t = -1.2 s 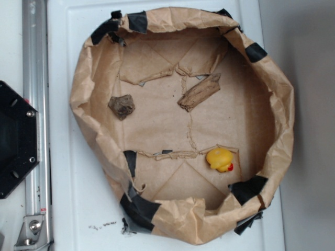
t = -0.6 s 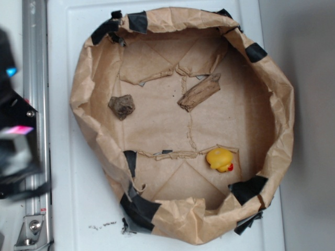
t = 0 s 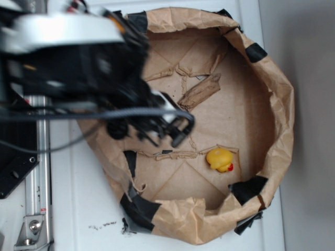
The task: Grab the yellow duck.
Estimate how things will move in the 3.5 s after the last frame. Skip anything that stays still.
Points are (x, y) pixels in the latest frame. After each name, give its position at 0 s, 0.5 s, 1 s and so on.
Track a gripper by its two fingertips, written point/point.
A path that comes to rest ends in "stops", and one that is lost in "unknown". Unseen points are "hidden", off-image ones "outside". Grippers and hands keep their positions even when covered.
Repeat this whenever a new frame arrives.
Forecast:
black robot gripper: (107, 55)/(149, 118) (167, 89)/(198, 145) (191, 104)/(217, 156) (201, 121)/(223, 169) (202, 140)/(222, 183) (208, 146)/(224, 178) (209, 152)/(222, 179) (208, 156)/(221, 181)

